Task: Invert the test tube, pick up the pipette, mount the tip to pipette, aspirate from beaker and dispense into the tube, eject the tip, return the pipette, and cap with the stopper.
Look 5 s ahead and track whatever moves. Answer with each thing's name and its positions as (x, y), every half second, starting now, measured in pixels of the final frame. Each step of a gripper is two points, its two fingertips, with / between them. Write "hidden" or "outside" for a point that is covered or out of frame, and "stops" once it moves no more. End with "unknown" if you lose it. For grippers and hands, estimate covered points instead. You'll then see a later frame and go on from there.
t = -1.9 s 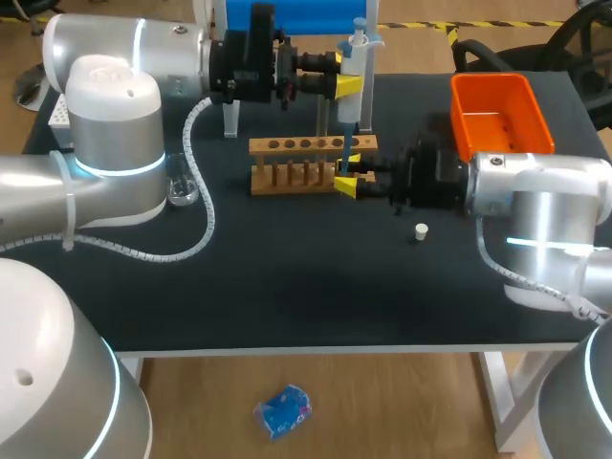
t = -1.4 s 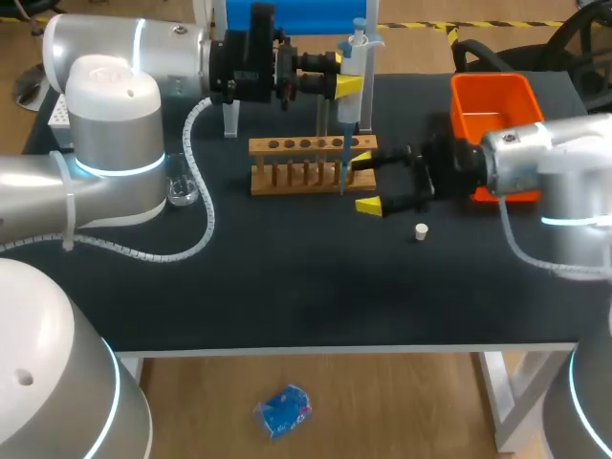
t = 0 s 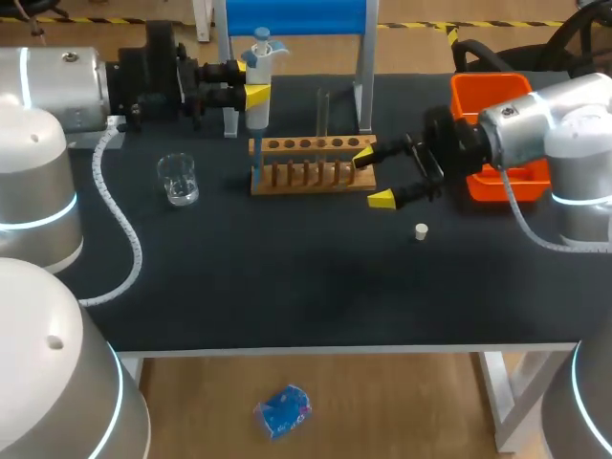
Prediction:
white and blue pipette with tip: (258, 105) (210, 99) (161, 93) (152, 93) (154, 92) (150, 93) (146, 89) (147, 88) (152, 92) (155, 99) (158, 108)
robot's left gripper: (266, 75)/(269, 87) (200, 55)/(206, 66) (149, 51)/(157, 61) (146, 53)/(154, 63) (151, 53)/(158, 62) (145, 53)/(152, 61) (139, 48)/(145, 57) (140, 48)/(147, 57) (146, 52)/(153, 61) (150, 58)/(157, 68) (154, 73)/(161, 82)
robot's right gripper: (365, 201)/(351, 167) (356, 202)/(345, 167) (299, 221)/(301, 182) (279, 226)/(287, 186) (256, 239)/(272, 200) (222, 236)/(241, 201) (204, 236)/(225, 203) (191, 233)/(213, 201) (186, 233)/(209, 202) stops

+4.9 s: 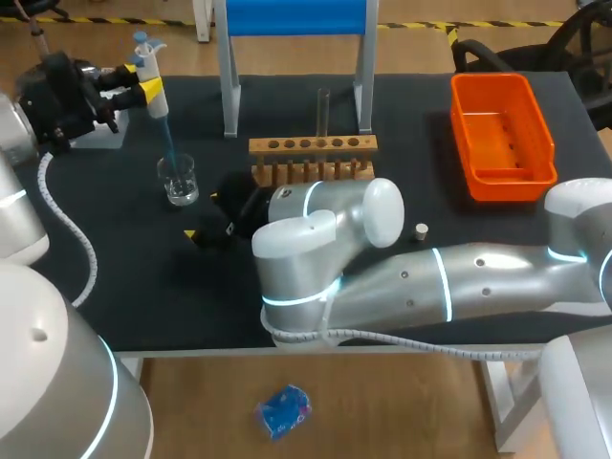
white and blue pipette with tip: (157, 106) (161, 118) (161, 127) (162, 132) (163, 132) stops
robot's left gripper: (153, 70)/(160, 79) (156, 85)/(163, 93) (155, 95)/(162, 103) (157, 101)/(164, 108) (159, 104)/(165, 111) (159, 100)/(166, 107) stops
robot's right gripper: (185, 234)/(208, 202) (185, 234)/(208, 202) (185, 234)/(208, 202) (185, 234)/(208, 202) (185, 234)/(208, 202) (185, 234)/(208, 202) (185, 234)/(208, 202) (185, 234)/(208, 202) (189, 236)/(212, 202) (201, 234)/(224, 198) (218, 200)/(238, 161)

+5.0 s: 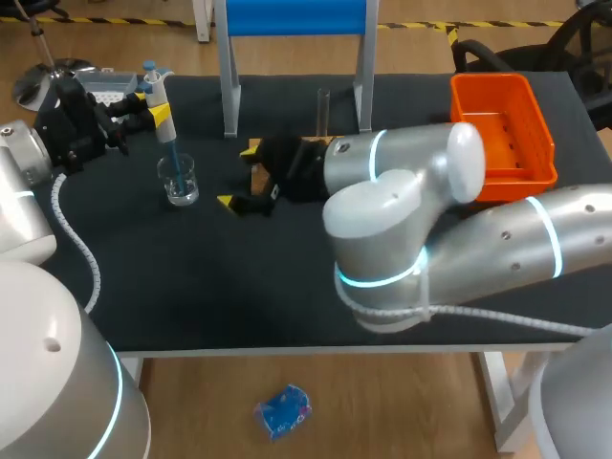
robot's right gripper: (218, 200)/(238, 161) (236, 166)/(253, 128) (242, 130)/(254, 93) (237, 111)/(237, 77) (235, 82)/(229, 59) (198, 56)/(198, 56) (177, 51)/(177, 51) (171, 51)/(171, 50) (142, 56)/(142, 56) (132, 66)/(132, 66) (136, 76)/(136, 76)

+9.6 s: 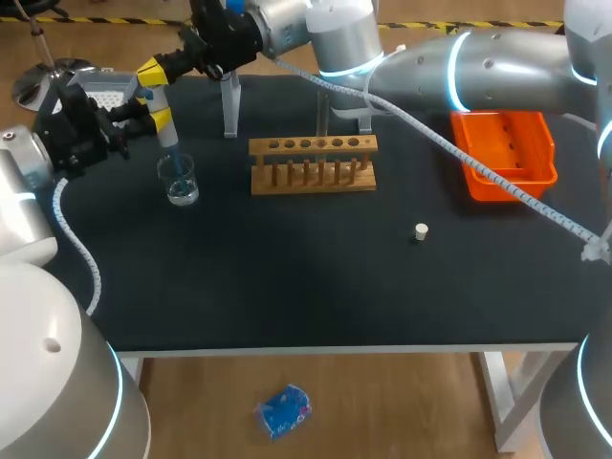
robot's right gripper: (136, 81)/(136, 81) (133, 72)/(133, 72) (130, 57)/(130, 57) (146, 52)/(140, 43) (199, 62)/(184, 33) (214, 78)/(205, 43) (263, 77)/(261, 42) (338, 80)/(334, 45) (364, 96)/(357, 65) (351, 116)/(346, 85) (344, 124)/(339, 93)

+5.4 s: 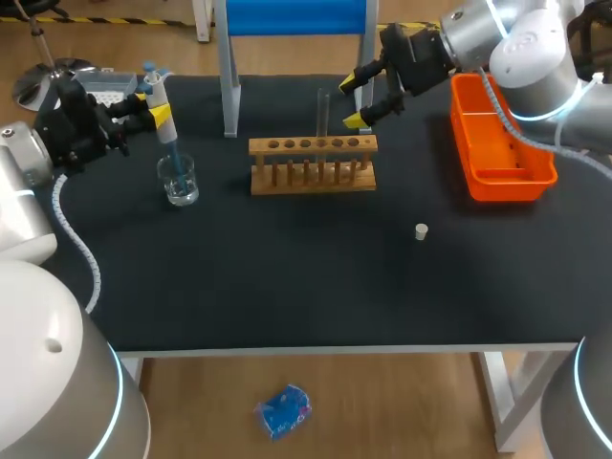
white and blue pipette with tip: (166, 129) (166, 128) (164, 121) (162, 117) (160, 98) (191, 63) (244, 23) (297, 7) (322, 6) (326, 6) (328, 7)
robot's left gripper: (162, 98)/(168, 105) (161, 97)/(168, 104) (160, 88)/(167, 96) (158, 84)/(165, 92) (156, 70)/(163, 78) (172, 7)/(179, 17) outside outside outside stops

